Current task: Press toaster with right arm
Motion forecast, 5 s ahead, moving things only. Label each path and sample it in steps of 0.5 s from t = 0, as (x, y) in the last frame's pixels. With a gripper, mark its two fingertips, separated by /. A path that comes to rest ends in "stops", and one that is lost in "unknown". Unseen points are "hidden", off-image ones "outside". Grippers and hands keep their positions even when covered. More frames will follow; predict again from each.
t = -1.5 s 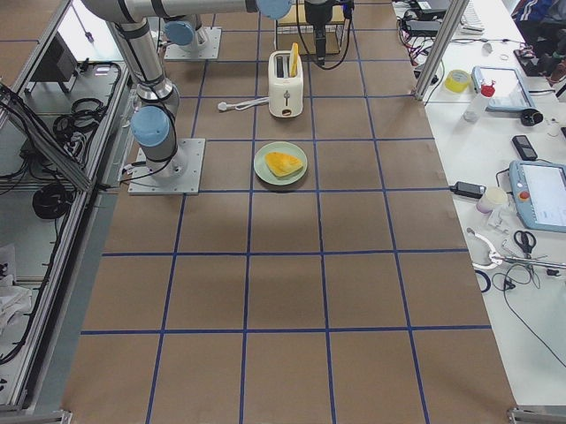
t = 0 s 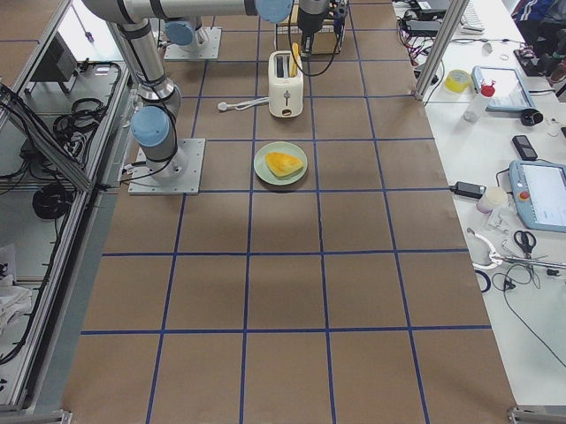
black robot gripper: (305, 59)/(305, 57) (299, 78)/(299, 76) (293, 96)/(293, 94) (291, 101)/(291, 99) (291, 106)/(291, 105) (292, 111)/(292, 109) (292, 114)/(292, 112) (294, 108)/(294, 106) (302, 92)/(302, 90) (308, 79)/(308, 77) (315, 71)/(315, 70)

